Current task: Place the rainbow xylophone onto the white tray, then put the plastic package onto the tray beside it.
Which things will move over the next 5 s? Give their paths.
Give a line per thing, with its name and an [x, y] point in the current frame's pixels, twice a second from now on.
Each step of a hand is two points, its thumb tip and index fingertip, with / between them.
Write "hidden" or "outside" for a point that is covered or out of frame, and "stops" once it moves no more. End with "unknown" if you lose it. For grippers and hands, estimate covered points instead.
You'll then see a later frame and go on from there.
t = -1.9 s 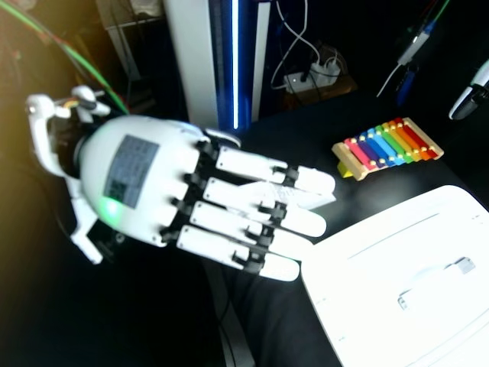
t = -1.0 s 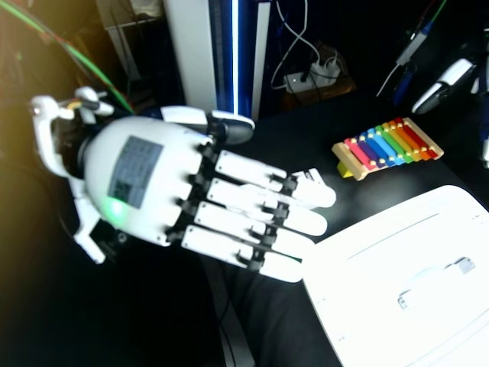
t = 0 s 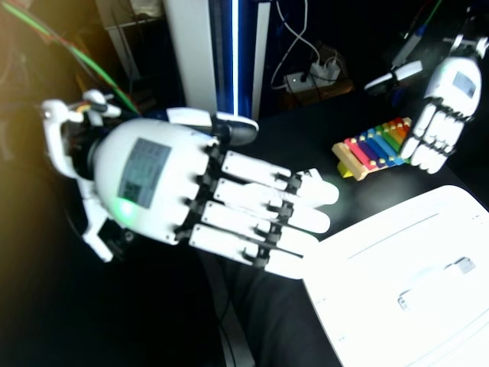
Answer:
rainbow xylophone: [388, 148] [388, 148] [388, 147] [388, 147] [391, 148] [396, 149] [402, 151] [428, 170] [460, 194] [485, 219] [479, 248]
left robot hand: [257, 131]/[338, 195] [257, 131]/[338, 197] [258, 130]/[339, 197] [259, 128]/[340, 196] [260, 126]/[342, 190] [260, 124]/[344, 182] [261, 121]/[346, 174] [264, 122]/[350, 175] [267, 123]/[354, 177] [271, 126]/[359, 179] [278, 133]/[366, 175]
right robot hand: [366, 89]/[403, 157] [358, 93]/[391, 167] [357, 104]/[383, 174] [360, 120]/[377, 178] [364, 128]/[379, 180] [368, 130]/[384, 181] [372, 132]/[390, 182] [400, 150]/[421, 199] [434, 173]/[459, 220] [456, 198]/[487, 243] [434, 228]/[487, 269]

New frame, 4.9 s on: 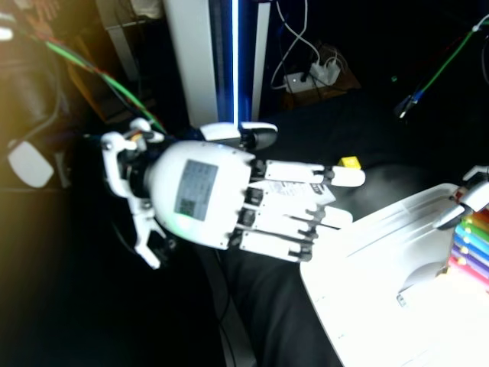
rainbow xylophone: [480, 246] [476, 253] [473, 256] [470, 260] [470, 265] stops
left robot hand: [277, 134]/[364, 178] [283, 132]/[374, 164] [286, 131]/[381, 163] [288, 130]/[385, 161] [287, 125]/[386, 155] [277, 112]/[385, 143] [266, 112]/[372, 157] [260, 121]/[358, 168] [255, 127]/[341, 180] [250, 132]/[327, 193] [245, 140]/[318, 204]
right robot hand: [435, 227]/[487, 268] [431, 233]/[487, 274] [428, 236]/[487, 277] [426, 240]/[487, 280] [430, 237]/[487, 278] [443, 195]/[487, 248] [437, 146]/[487, 205] [434, 116]/[487, 178] [422, 113]/[487, 175] [413, 113]/[487, 174] [409, 115]/[481, 174]

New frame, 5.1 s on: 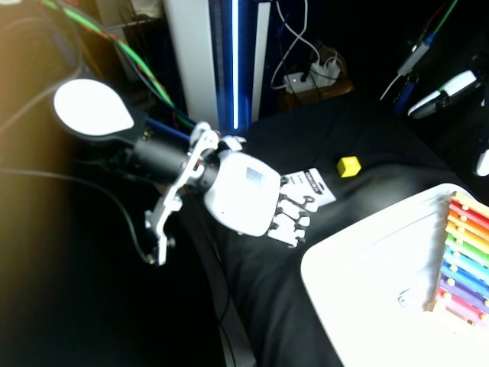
white plastic package: [278, 199] [278, 199] [278, 199] [278, 199] [278, 199] [280, 199] [279, 198] [277, 199] [274, 199] [286, 209] [318, 219]
left robot hand: [244, 142]/[316, 206] [245, 144]/[318, 211] [243, 153]/[314, 216] [244, 162]/[314, 219] [246, 170]/[313, 221] [251, 182]/[310, 223] [255, 187]/[304, 221] [255, 188]/[302, 220] [253, 189]/[301, 220] [261, 194]/[316, 226] [288, 198]/[351, 234]
right robot hand: [409, 115]/[480, 174] [406, 119]/[472, 176] [405, 121]/[468, 177] [401, 121]/[461, 178] [397, 122]/[454, 179] [395, 124]/[450, 181] [394, 125]/[449, 183] [394, 126]/[449, 185] stops

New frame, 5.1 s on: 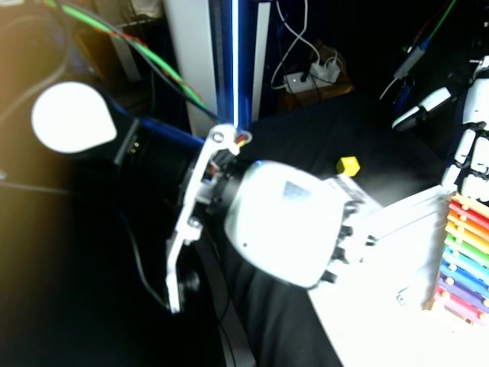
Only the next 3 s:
white plastic package: [325, 220] [372, 231] [393, 242] [397, 255] [389, 259] [382, 260] [382, 263]
left robot hand: [294, 199]/[359, 236] [341, 211]/[408, 246] [363, 225]/[425, 259] [370, 239]/[421, 274] [364, 243]/[413, 279] [361, 242]/[417, 291] [359, 222]/[455, 290]
right robot hand: [393, 127]/[446, 187] [393, 128]/[445, 187] [393, 125]/[447, 183] [393, 120]/[451, 178] [396, 116]/[460, 171] stops

